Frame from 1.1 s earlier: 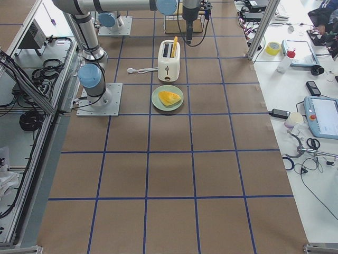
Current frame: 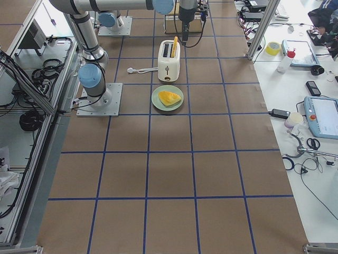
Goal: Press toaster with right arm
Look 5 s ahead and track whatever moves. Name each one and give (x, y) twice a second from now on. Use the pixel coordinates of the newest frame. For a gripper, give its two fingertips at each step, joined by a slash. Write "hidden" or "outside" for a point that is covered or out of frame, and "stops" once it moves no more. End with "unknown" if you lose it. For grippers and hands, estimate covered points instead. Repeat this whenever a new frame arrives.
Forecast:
black robot gripper: (184, 46)/(185, 46) (180, 50)/(181, 50) (175, 57)/(176, 57) (170, 64)/(171, 64) (168, 68)/(169, 68) (167, 70)/(168, 70) (166, 72)/(168, 72) stops

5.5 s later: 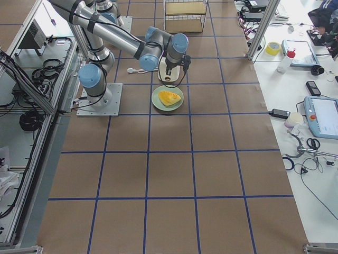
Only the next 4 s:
black robot gripper: (166, 75)/(168, 75) (166, 76)/(168, 76) (166, 78)/(168, 78) (167, 73)/(169, 73) (171, 61)/(173, 61) (175, 49)/(176, 49) (180, 39)/(182, 39) (188, 38)/(190, 38) (195, 38)/(197, 38)

